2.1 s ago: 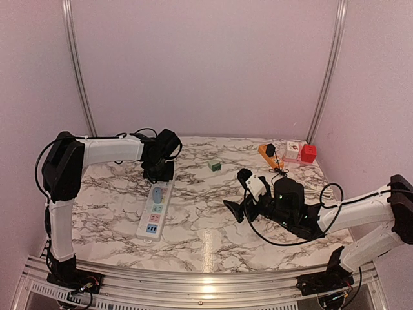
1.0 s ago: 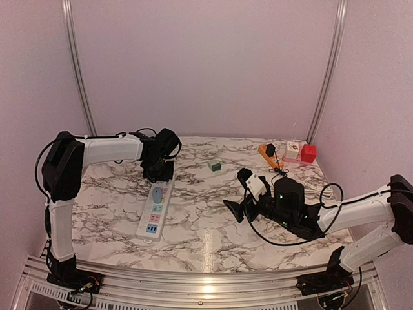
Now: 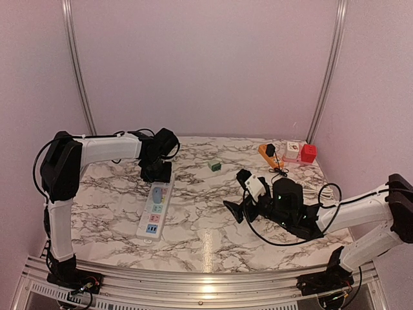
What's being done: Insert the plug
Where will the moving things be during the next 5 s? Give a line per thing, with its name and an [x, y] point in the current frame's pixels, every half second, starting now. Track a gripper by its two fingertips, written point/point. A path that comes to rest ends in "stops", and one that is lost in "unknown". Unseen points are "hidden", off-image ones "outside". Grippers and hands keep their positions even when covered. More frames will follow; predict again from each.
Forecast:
robot's left gripper: [153, 180]/[166, 180] [149, 170]/[169, 170] [143, 166]/[167, 164] [140, 165]/[165, 163] [141, 165]/[167, 162] [142, 165]/[168, 163] [143, 166]/[169, 163] [146, 167]/[172, 165] [167, 172]/[191, 168] [185, 172]/[206, 167] [199, 175]/[217, 169]
robot's right gripper: [224, 202]/[244, 182] [230, 193]/[251, 177] [213, 166]/[233, 153] [214, 165]/[231, 155] [209, 169]/[224, 160] [211, 173]/[223, 165] [215, 168]/[220, 165] [220, 173]/[225, 169] [217, 177]/[222, 170] [213, 176]/[219, 167] [212, 176]/[217, 167]

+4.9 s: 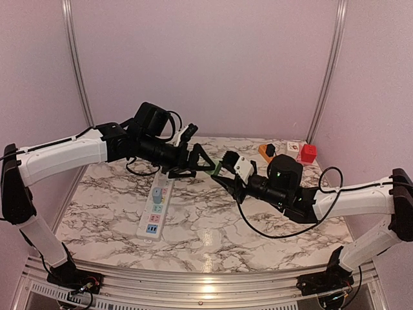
green plug: [212, 169] [210, 170] [208, 173] [208, 174] [205, 176] [187, 186] [165, 197] [152, 206] [147, 211] stops
robot's left gripper: [196, 175]/[215, 168] [206, 177]/[219, 173] [209, 177]/[217, 174] [211, 176]/[215, 175] [207, 177]/[212, 175] [185, 187]/[191, 186] [161, 200]/[167, 201] [149, 204]/[155, 206] [145, 210]/[151, 212] stops
robot's right gripper: [212, 176]/[218, 167] [211, 179]/[216, 169] [210, 183]/[215, 173] [211, 183]/[215, 173] [207, 194]/[222, 165] [214, 198]/[230, 171] [216, 196]/[233, 170] stops

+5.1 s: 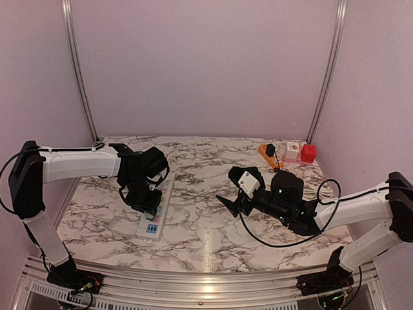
white power strip: [156, 207] [156, 207] [156, 207] [156, 207] [156, 207] [168, 211] [190, 219] [203, 223] [209, 225] stops
green plug: [150, 213] [150, 214] [150, 215] [151, 216] [151, 216] [152, 217] hidden [191, 228] hidden hidden hidden
white plug: [162, 180] [162, 180] [162, 180] [162, 180] [162, 180] hidden [208, 195] [227, 203] [235, 207] stops
blue plug: hidden hidden hidden hidden hidden hidden [192, 209] [207, 213] [214, 215] stops
robot's left gripper: [148, 212]/[154, 214] [148, 213]/[154, 214] [148, 213]/[154, 215] [149, 216]/[155, 217] [150, 216]/[156, 217] [157, 218]/[163, 221] [189, 231]/[193, 236] [186, 218]/[195, 230] [182, 202]/[200, 220] [169, 225]/[187, 244] [163, 231]/[181, 249]
robot's right gripper: [217, 196]/[235, 171] [217, 197]/[235, 172] [217, 198]/[234, 173] [217, 198]/[234, 173] [217, 198]/[234, 173] [219, 193]/[237, 169] [243, 162]/[267, 144] [250, 160]/[276, 147] [252, 156]/[276, 148] [245, 169]/[268, 163] [246, 176]/[268, 170]

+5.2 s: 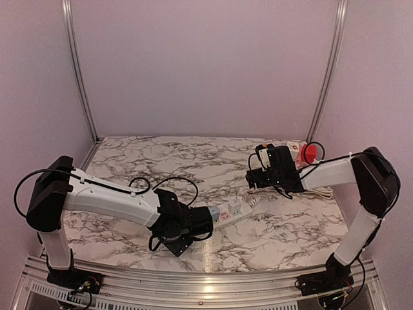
white power strip: [209, 225] [204, 211] [208, 202] [214, 198] [215, 198] stops
white plug: [235, 207] [232, 200] [234, 198] [235, 197] stops
blue plug: [214, 214] [208, 201] [211, 194] [214, 189] [214, 188] [214, 188] [214, 188] [214, 188] [214, 188] hidden hidden
robot's left gripper: [160, 227]/[178, 245] [156, 207]/[174, 222] [167, 193]/[185, 205] [174, 192]/[192, 202] [159, 186]/[182, 196] [157, 188]/[181, 197] [151, 189]/[177, 197] [148, 191]/[174, 199] stops
robot's right gripper: [247, 177]/[268, 171] [254, 192]/[275, 188] [258, 200]/[279, 199] [263, 187]/[286, 185] [257, 161]/[280, 150] [263, 159]/[285, 145] [226, 186]/[237, 167] [218, 203]/[226, 185] [217, 203]/[226, 185] [215, 205]/[223, 188] [216, 203]/[223, 190]

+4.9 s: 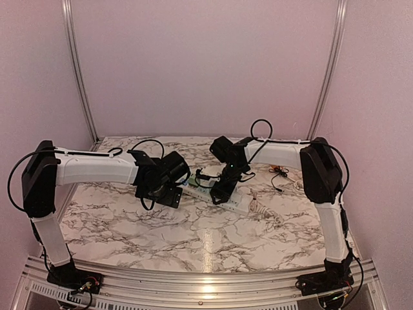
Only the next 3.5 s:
white power strip: [215, 198] [233, 198] [257, 191] [260, 188] [264, 184] stops
green plug: [194, 181] [215, 181] [243, 173] [247, 169] [252, 166] [254, 163] stops
white plug: [236, 197] [255, 200] [277, 195] [280, 192] [283, 189] stops
robot's left gripper: [148, 193]/[174, 200] [148, 195]/[173, 202] [149, 195]/[174, 202] [149, 196]/[174, 203] [149, 197]/[175, 204] [150, 197]/[175, 203] [143, 177]/[171, 181] [135, 158]/[163, 161]
robot's right gripper: [216, 203]/[223, 190] [235, 205]/[243, 193] [257, 198]/[267, 188] [265, 191]/[275, 180] [266, 190]/[280, 175] [255, 171]/[271, 155] [254, 152]/[275, 139] [267, 163]/[287, 151]

